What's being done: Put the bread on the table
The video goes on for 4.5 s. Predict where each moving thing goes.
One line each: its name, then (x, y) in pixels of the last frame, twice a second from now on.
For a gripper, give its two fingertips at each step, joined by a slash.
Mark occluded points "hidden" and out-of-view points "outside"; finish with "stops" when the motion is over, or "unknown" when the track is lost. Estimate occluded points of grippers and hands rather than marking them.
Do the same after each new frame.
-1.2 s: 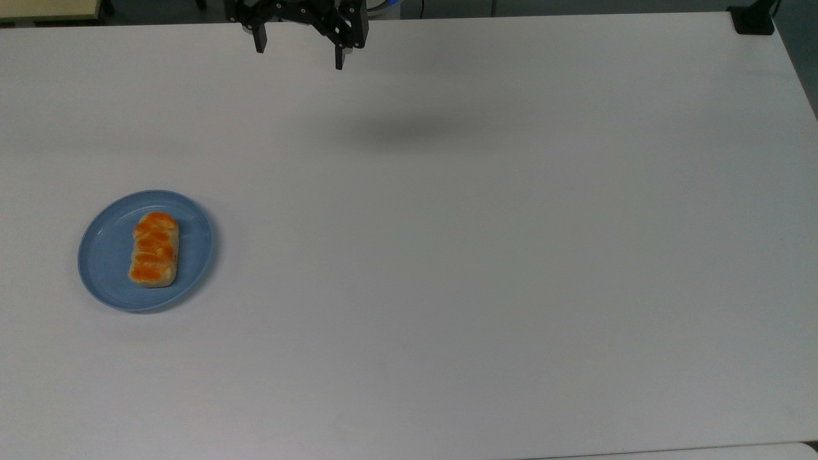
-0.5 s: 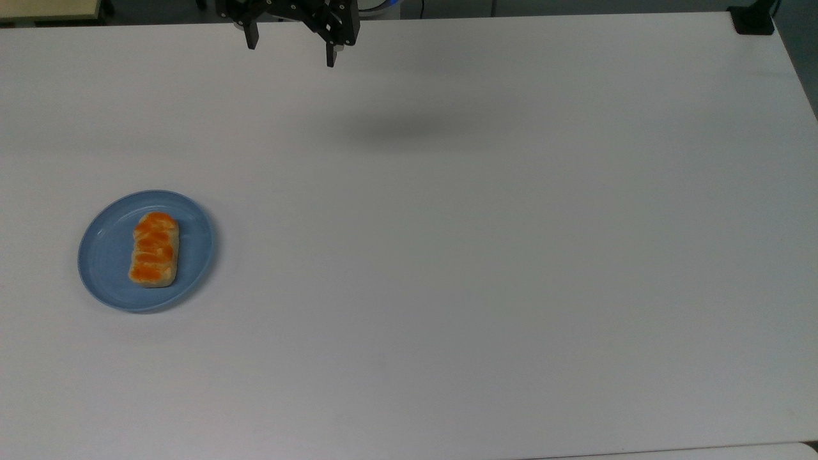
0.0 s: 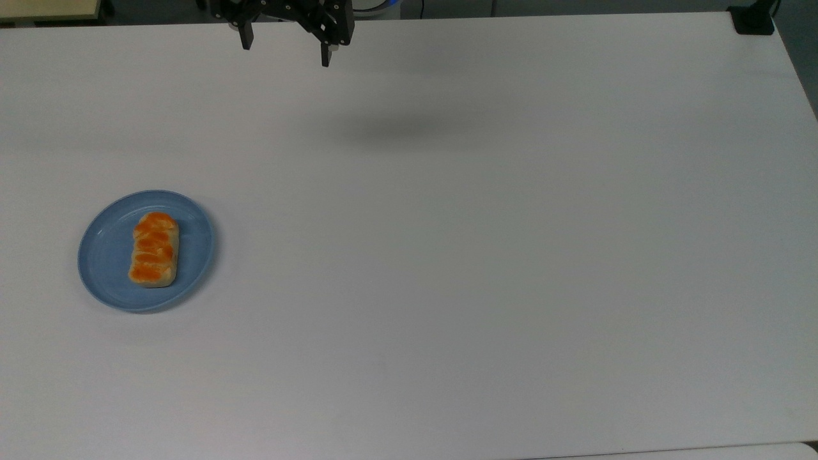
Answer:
golden bread roll: (155, 250) (155, 250) (155, 250) (155, 250) (155, 250) (152, 251) (140, 252) (218, 246) (358, 250) (404, 244)
gripper: (250, 44)/(322, 60) (179, 96)/(250, 109) (146, 196)/(210, 208) (129, 233)/(190, 244) (124, 240)/(183, 251) (121, 250)/(177, 260) (130, 257)/(152, 262) (194, 247)/(215, 250) (378, 254)/(403, 255) (372, 241)/(429, 246)

